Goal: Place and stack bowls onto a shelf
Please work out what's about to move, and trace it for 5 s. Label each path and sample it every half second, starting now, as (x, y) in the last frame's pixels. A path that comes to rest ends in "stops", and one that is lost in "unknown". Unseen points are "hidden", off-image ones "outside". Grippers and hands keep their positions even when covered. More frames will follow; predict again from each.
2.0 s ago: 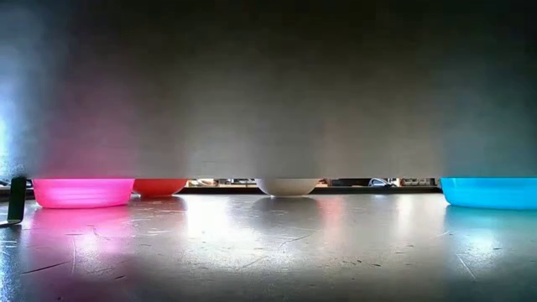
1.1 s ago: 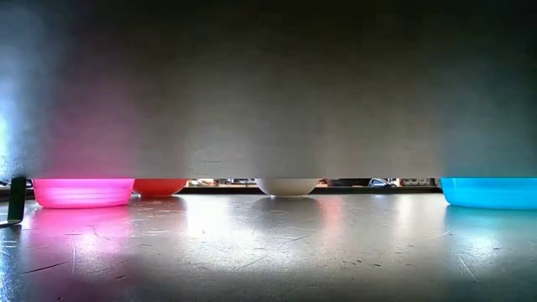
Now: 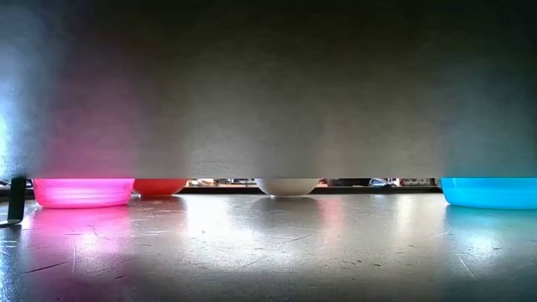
red bowl: (156, 180) (156, 180) (156, 180) (156, 180) (156, 180) (156, 180) (156, 180) (155, 180) (151, 180) (143, 179) (145, 180)

